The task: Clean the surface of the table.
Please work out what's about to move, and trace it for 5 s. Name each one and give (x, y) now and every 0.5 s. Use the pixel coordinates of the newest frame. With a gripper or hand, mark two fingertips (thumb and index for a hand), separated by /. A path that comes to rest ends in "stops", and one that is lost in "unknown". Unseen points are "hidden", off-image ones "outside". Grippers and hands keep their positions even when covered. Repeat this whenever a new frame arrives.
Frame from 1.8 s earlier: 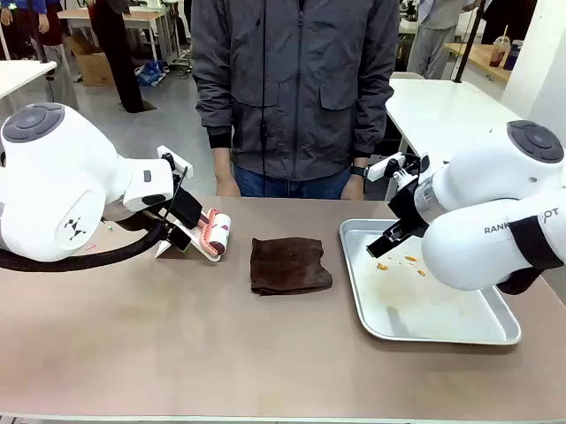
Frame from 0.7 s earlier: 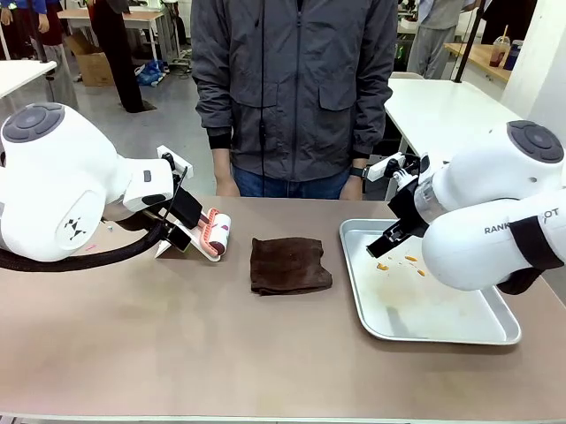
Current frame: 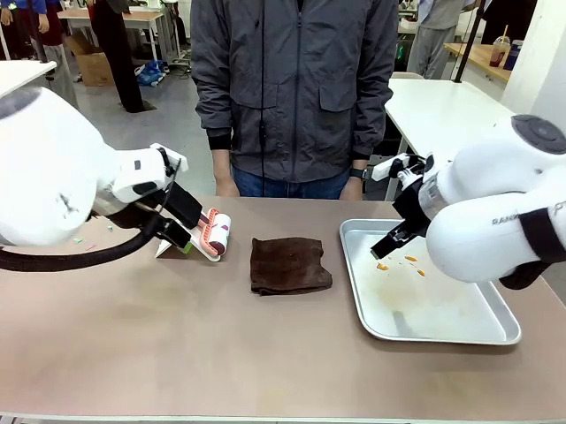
robot's left gripper: (187, 251)/(156, 235) (122, 229)/(90, 229) (48, 186)/(35, 216) outside outside outside (28, 154)/(14, 189) (100, 157)/(76, 178) (144, 168)/(114, 180) (162, 190)/(128, 200) (178, 186)/(150, 203)
robot's right gripper: (404, 235)/(374, 253) (432, 252)/(398, 250) (462, 227)/(451, 189) (559, 213)/outside outside outside (532, 214)/(521, 176) (433, 205)/(405, 184) (365, 223)/(324, 212) (346, 253)/(306, 244) (340, 261)/(300, 251)

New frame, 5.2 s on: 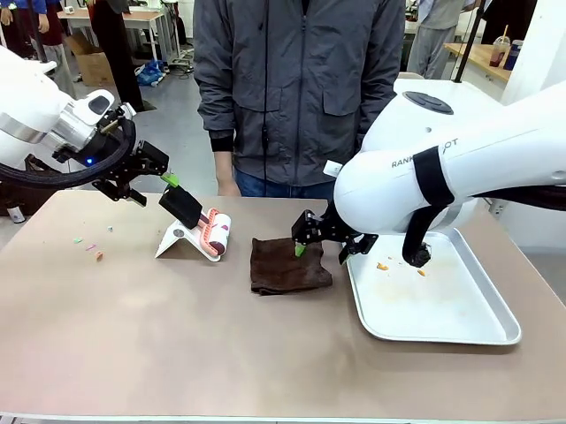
pink lint roller with black handle: (199, 221) (199, 221) (199, 221) (199, 221) (199, 221) (199, 221) (199, 221) (199, 221) (199, 221) (200, 217) (203, 200)
robot's left gripper: (177, 186)/(149, 204) (178, 190)/(148, 206) (186, 195)/(157, 212) (195, 195)/(166, 213) (202, 195)/(173, 212) (201, 198)/(171, 215) (195, 200)/(164, 217) (189, 207)/(180, 212) (189, 205)/(181, 209) (189, 204)/(182, 209) (191, 187)/(184, 192)
robot's right gripper: (338, 261)/(298, 252) (335, 261)/(295, 253) (332, 257)/(293, 254) (324, 262)/(285, 260) (325, 265)/(287, 263) (324, 266)/(286, 263) (323, 266)/(285, 263) (315, 267)/(287, 264) (302, 265)/(293, 264) (299, 265)/(295, 264) (302, 258)/(298, 257)

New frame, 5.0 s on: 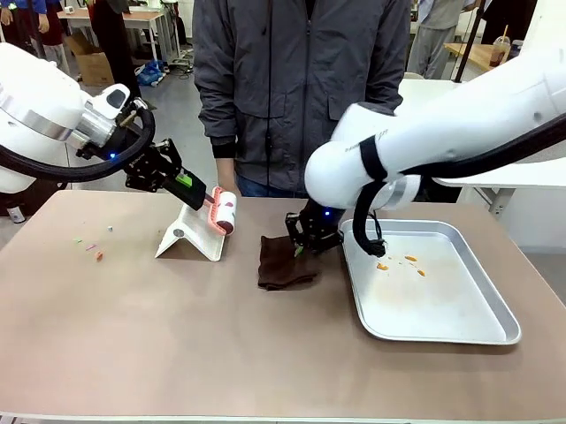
pink lint roller with black handle: (203, 200) (206, 185) (167, 180) (87, 181) (37, 186) (35, 187) (29, 186) (21, 184) stops
brown cloth: (288, 262) (274, 244) (287, 254) (335, 228) (407, 191) (446, 207) (469, 216) stops
hand on the right: outside outside outside (343, 206)/(350, 216) (340, 205)/(347, 215) (338, 203)/(345, 214) (335, 202)/(342, 213) stops
robot's left gripper: (191, 187)/(184, 192) (189, 174)/(184, 181) (144, 169)/(141, 177) (56, 169)/(57, 179) outside outside outside outside stops
robot's right gripper: (302, 258)/(298, 257) (277, 233)/(274, 229) (289, 240)/(288, 236) (340, 217)/(340, 213) (426, 172)/(426, 167) (477, 201)/(478, 197) stops

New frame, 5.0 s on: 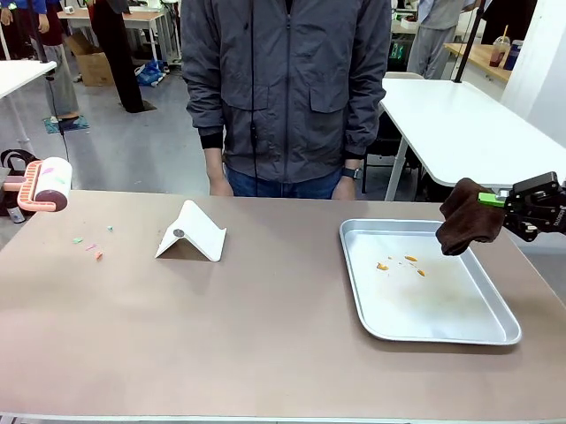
pink lint roller with black handle: (21, 184) (21, 184) (21, 184) (15, 197) (9, 211) (6, 221) (3, 232) (13, 230) (23, 228) (27, 233) (32, 237)
hand on the left: (233, 199)/(225, 209) (174, 175)/(155, 189) (146, 178)/(121, 196) (147, 183)/(123, 202) (148, 182)/(125, 201) (148, 181)/(125, 200) (148, 180)/(125, 198) (148, 181)/(125, 199) stops
robot's left gripper: outside outside outside outside outside outside outside outside outside (8, 222)/(2, 230) (2, 225)/outside

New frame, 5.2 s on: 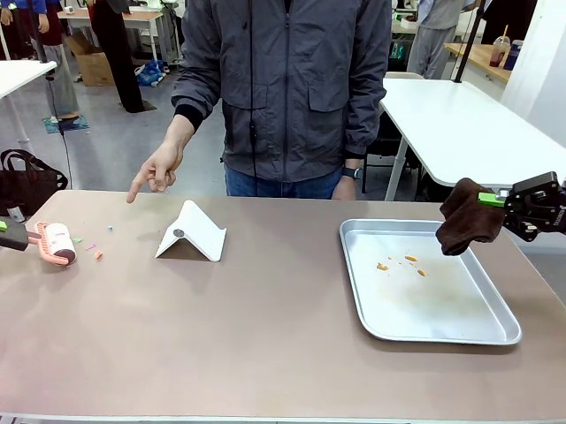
pink lint roller with black handle: (34, 239) (42, 237) (50, 235) (69, 230) (93, 221) (95, 206) (92, 190) (67, 176) (36, 210) (26, 230) (30, 229)
pink paper scrap: (90, 247) hidden hidden hidden hidden hidden hidden hidden (64, 239) (67, 239) (73, 238)
orange paper scrap: (98, 255) (98, 255) (98, 255) (99, 254) (121, 235) (128, 217) (130, 201) (111, 191) (65, 232) (45, 256) (51, 254)
hand on the left: (151, 184)/(128, 201) (152, 185)/(130, 203) (153, 185)/(131, 204) (154, 186)/(132, 205) (213, 181)/(212, 190) (220, 187)/(219, 195) (210, 195)/(204, 205) (219, 197)/(211, 208) (237, 199)/(229, 210) (244, 201)/(236, 212) (245, 202)/(237, 213)
hand on the right: (333, 202)/(340, 213) (333, 202)/(340, 213) (333, 202)/(340, 213) (333, 202)/(340, 213) (327, 203)/(334, 214) (323, 204)/(330, 215) (321, 206)/(328, 216) (321, 204)/(328, 214) (333, 204)/(340, 215) (341, 206)/(348, 216) (344, 207)/(351, 217)
robot's left gripper: (2, 230)/outside (5, 231)/outside (20, 228)/(14, 236) (45, 222)/(40, 230) (71, 213)/(66, 221) (86, 207)/(81, 215) (75, 189)/(71, 197) (36, 151)/(35, 161) outside outside outside

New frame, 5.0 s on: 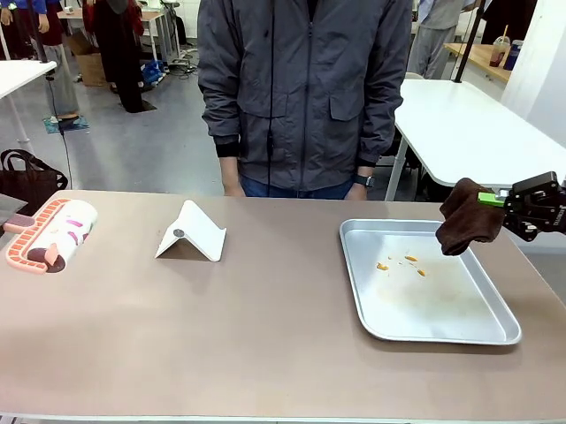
brown cloth: (469, 216) (469, 216) (457, 230) (457, 244) (472, 253) (438, 257) (403, 261) (389, 262) (405, 260) (421, 257) (430, 254)
robot's right gripper: (476, 204)/(477, 199) (476, 204)/(477, 199) (463, 217)/(463, 213) (461, 230)/(457, 228) (473, 238)/(469, 238) (416, 254)/(413, 252) (380, 257)/(377, 255) (365, 262)/(362, 260) (380, 259)/(377, 258) (415, 257)/(412, 255) (416, 231)/(414, 228)

